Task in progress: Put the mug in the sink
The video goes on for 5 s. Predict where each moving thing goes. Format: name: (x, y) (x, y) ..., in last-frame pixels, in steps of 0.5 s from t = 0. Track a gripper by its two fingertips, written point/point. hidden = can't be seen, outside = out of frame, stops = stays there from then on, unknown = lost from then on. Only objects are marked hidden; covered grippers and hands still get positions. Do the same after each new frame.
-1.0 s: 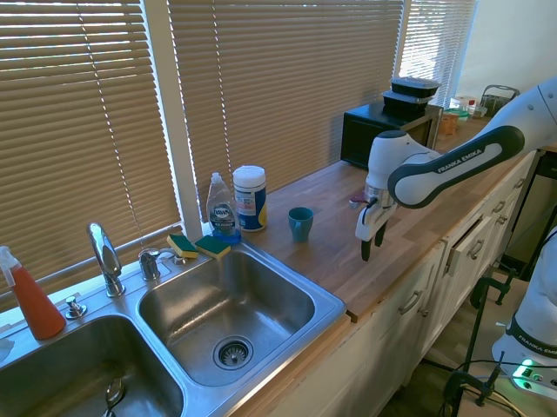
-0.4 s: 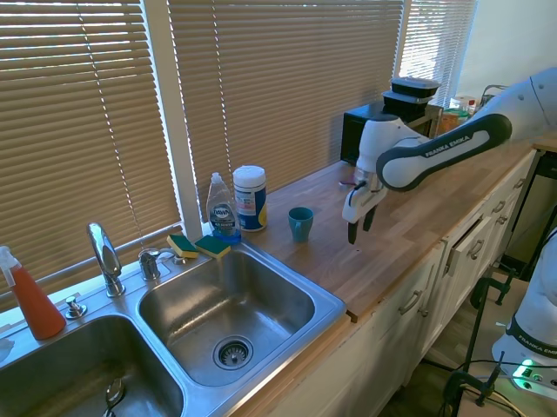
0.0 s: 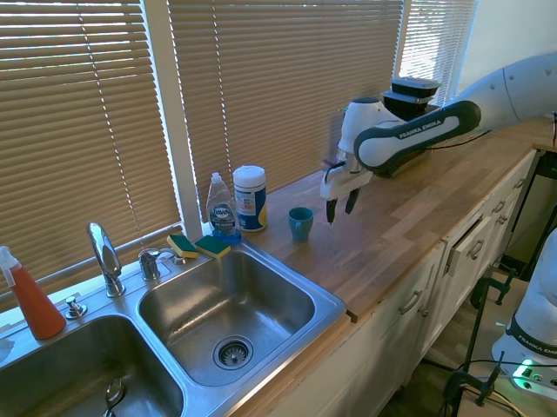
teal mug: (300, 224) (300, 224) (300, 224) (300, 224) (299, 224) (291, 221) (284, 218) (269, 224) (239, 246) (219, 283) (213, 308)
robot gripper: (331, 222)/(347, 214) (310, 216)/(330, 210) (297, 219)/(319, 214) (292, 222)/(314, 221) (296, 223)/(311, 223) (293, 220)/(303, 219) (290, 217)/(296, 215) (278, 221)/(281, 220) (249, 242)/(252, 240) (228, 278)/(232, 274) (220, 302)/(226, 297)

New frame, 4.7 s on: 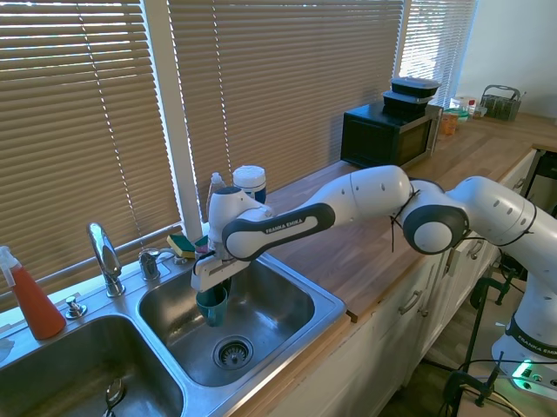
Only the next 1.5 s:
teal mug: (212, 305) (214, 311) (216, 317) (218, 323)
robot gripper: (221, 299)/(225, 295) (219, 304)/(226, 299) (218, 310)/(227, 303) (216, 315)/(227, 307)

